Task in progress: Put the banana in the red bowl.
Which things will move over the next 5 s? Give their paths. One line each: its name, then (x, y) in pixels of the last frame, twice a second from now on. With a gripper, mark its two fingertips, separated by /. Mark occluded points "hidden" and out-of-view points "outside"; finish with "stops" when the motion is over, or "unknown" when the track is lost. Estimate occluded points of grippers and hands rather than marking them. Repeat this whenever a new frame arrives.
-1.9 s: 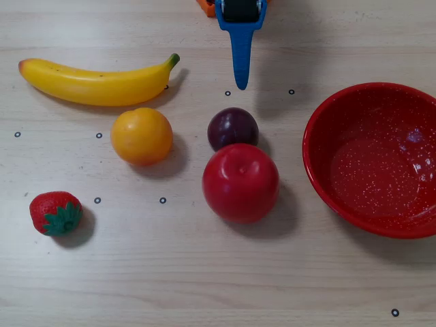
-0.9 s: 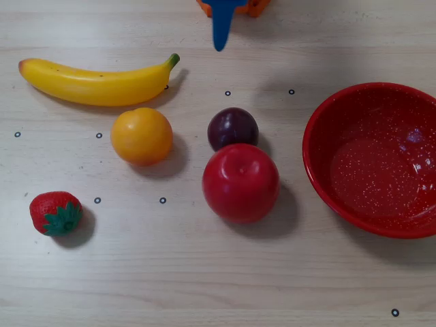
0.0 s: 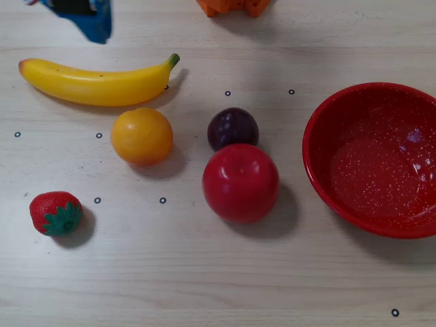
yellow banana: (99, 84) (99, 84) (99, 84) (99, 84) (99, 84) (99, 84) (99, 84) (100, 83) (101, 78) (102, 68) (99, 56)
blue robot gripper: (102, 43)/(108, 37) (45, 91)/(76, 30) (92, 107)/(114, 37) (88, 117)/(111, 50) (84, 127)/(107, 64) (82, 134)/(104, 75) (90, 129)/(104, 75) (97, 121)/(104, 74) (103, 109)/(105, 69) (108, 99)/(108, 60) (107, 91)/(109, 49)

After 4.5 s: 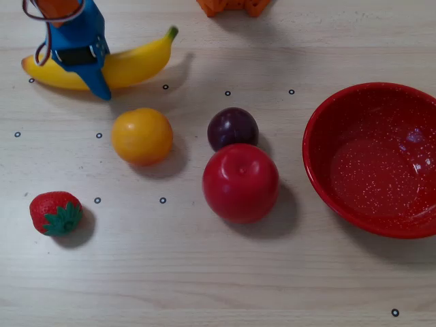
yellow banana: (102, 68) (99, 56) (127, 45) (277, 43) (360, 85) (369, 127) (383, 154) (396, 151) (396, 144) (399, 148) (399, 148)
blue robot gripper: (108, 99)/(108, 60) (107, 91)/(109, 49) (141, 84)/(139, 38) (317, 77)/(290, 32) (419, 105)/(378, 64) (424, 139)/(383, 104) (425, 145)/(392, 124) (355, 94)/(345, 87) (244, 60)/(243, 55) (214, 67)/(215, 63) (217, 75)/(217, 70)

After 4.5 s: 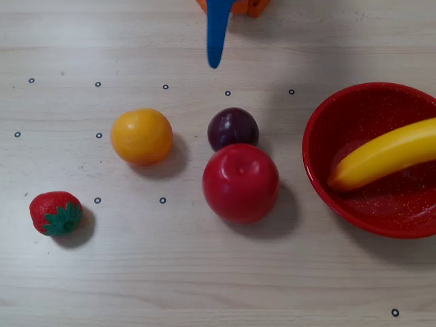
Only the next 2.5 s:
blue robot gripper: (214, 67)/(215, 63) (217, 75)/(217, 70) (219, 83)/(220, 78) (222, 90)/(222, 84) (224, 89)/(224, 84) (225, 89)/(225, 83)

